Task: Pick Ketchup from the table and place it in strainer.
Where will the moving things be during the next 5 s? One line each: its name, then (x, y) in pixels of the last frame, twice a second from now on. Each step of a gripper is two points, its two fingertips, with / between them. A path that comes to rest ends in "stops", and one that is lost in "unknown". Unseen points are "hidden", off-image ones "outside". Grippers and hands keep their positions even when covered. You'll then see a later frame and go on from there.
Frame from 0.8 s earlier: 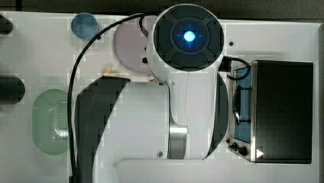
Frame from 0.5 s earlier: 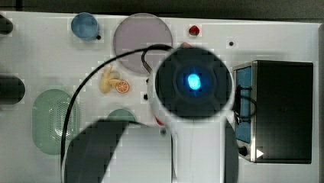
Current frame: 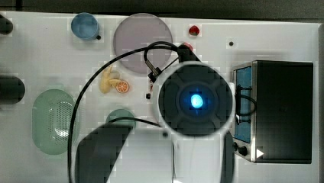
red ketchup bottle: (158, 102) hidden (158, 102) (158, 102) (159, 102) (160, 99) (162, 98) (153, 87) (107, 94) (62, 112) (57, 118)
gripper: (184, 111)/(161, 84) (178, 114)/(154, 102) (177, 110)/(153, 111) (177, 106)/(155, 109) (171, 109)/(152, 113) (169, 107)/(154, 109) (171, 111)/(156, 114) (168, 99)/(149, 103) (109, 104)/(88, 106) (61, 127)/(41, 129) (58, 134)/(39, 134)

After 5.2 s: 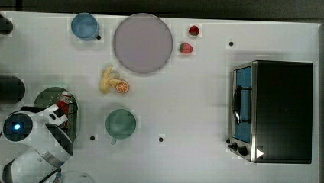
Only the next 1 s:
gripper: (63, 132)/(42, 131) (70, 123)/(46, 118) (72, 126)/(45, 112)

